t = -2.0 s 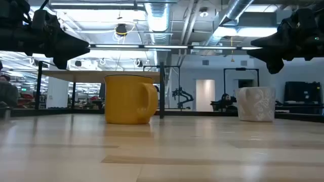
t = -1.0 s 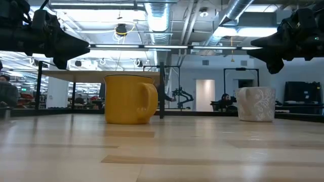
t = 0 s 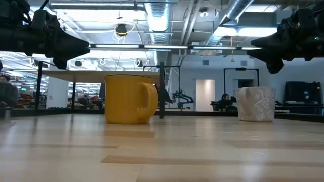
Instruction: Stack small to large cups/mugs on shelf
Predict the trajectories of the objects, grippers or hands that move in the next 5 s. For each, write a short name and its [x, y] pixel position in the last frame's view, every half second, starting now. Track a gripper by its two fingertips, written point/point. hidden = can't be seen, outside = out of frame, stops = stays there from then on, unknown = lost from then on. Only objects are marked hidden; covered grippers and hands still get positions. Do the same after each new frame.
robot's left gripper: [90, 51]/[89, 46] [90, 51]/[89, 46] [90, 51]/[89, 46] [90, 51]/[89, 46] [90, 51]/[89, 46] [90, 51]/[89, 46] [90, 53]/[87, 43] [85, 19]/[75, 6] [96, 7]/outside [120, 0]/outside [149, 1]/outside

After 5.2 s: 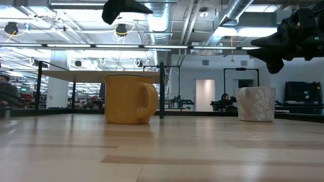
robot's left gripper: [153, 12]/outside [160, 50]/[177, 30] [140, 84]/[162, 69] [111, 96]/[134, 88] [98, 99]/[120, 95] [88, 99]/[110, 98] [96, 92]/[121, 86] [141, 68]/[161, 57] [160, 62]/[179, 48] [141, 71]/[161, 61] [123, 80]/[146, 73]

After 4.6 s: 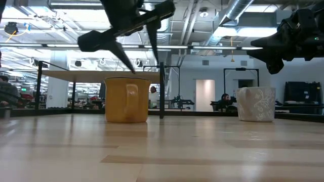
robot's left gripper: [134, 73]/[155, 64] [119, 88]/[142, 82] [120, 96]/[142, 91] [105, 96]/[127, 94] [108, 96]/[130, 95] [109, 96]/[130, 94] [109, 96]/[130, 95] [115, 96]/[130, 95] [117, 96]/[127, 95] stops

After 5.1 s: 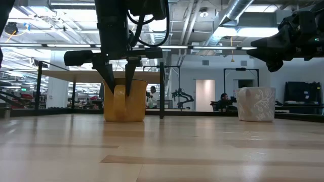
yellow mug: [125, 100] [125, 100] [125, 100] [125, 99] [124, 77] [122, 50] [118, 37] [115, 25] [93, 38] [92, 45] [90, 51]
robot's left gripper: [118, 96]/[127, 95] [118, 96]/[127, 95] [118, 96]/[127, 95] [118, 96]/[125, 95] [111, 70]/[118, 71] [122, 34]/[128, 34] [128, 20]/[134, 19] [107, 19]/[112, 18] [81, 35]/[86, 35] [85, 41]/[89, 41] [84, 51]/[89, 51]

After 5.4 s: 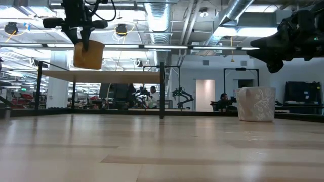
yellow mug: [88, 55] [88, 55] [89, 56] [91, 58] [94, 61] stops
robot's left gripper: [82, 50]/[87, 50] [82, 51]/[87, 51] [82, 51]/[87, 51] [87, 59]/[91, 59] [86, 60]/[90, 60] [81, 63]/[88, 63] [84, 62]/[87, 62] [78, 61]/[81, 61] [95, 47]/[98, 47] [96, 47]/[98, 47] [103, 46]/[106, 45]

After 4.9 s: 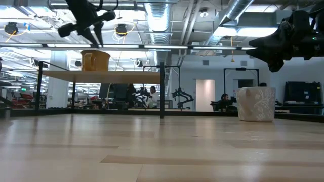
robot's left gripper: [101, 47]/[104, 46] [105, 51]/[107, 51] [99, 54]/[101, 54] [94, 55]/[96, 55] [94, 55]/[96, 55] [92, 56]/[94, 56] [92, 56]/[94, 56] [92, 56]/[94, 56] [89, 57]/[91, 56] [86, 57]/[88, 57] [80, 52]/[82, 52]

